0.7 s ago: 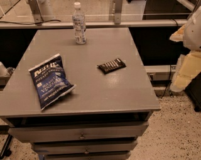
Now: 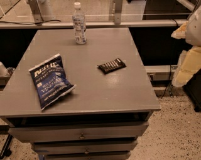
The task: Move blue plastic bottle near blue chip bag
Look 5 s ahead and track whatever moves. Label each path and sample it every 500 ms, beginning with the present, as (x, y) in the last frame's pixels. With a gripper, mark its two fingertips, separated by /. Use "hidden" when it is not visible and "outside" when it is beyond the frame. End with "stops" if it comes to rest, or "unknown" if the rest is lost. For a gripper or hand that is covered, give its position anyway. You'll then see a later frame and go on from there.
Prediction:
robot gripper: (175, 84)/(172, 36) (154, 70)/(157, 29) (132, 56)/(142, 22) (118, 48)/(132, 18) (116, 49)/(130, 20) (102, 47)/(117, 23) (88, 40)/(104, 20) (74, 32)/(88, 16) (69, 28)/(79, 18) (70, 25)/(74, 20) (70, 26)/(74, 20)

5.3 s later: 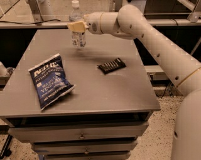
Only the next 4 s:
clear plastic water bottle: (77, 26) (72, 36) (65, 43) (60, 46) (57, 49) (60, 52) stops
blue chip bag: (51, 81) (51, 81) (49, 82) (47, 82) (45, 83) stops
robot gripper: (68, 26)/(73, 20) (61, 35)/(67, 27) (54, 42)/(61, 34) (48, 47)/(56, 38) (46, 50)/(53, 41) (43, 58)/(58, 37) (45, 64)/(66, 34) (58, 61)/(79, 32) (88, 53)/(109, 24)

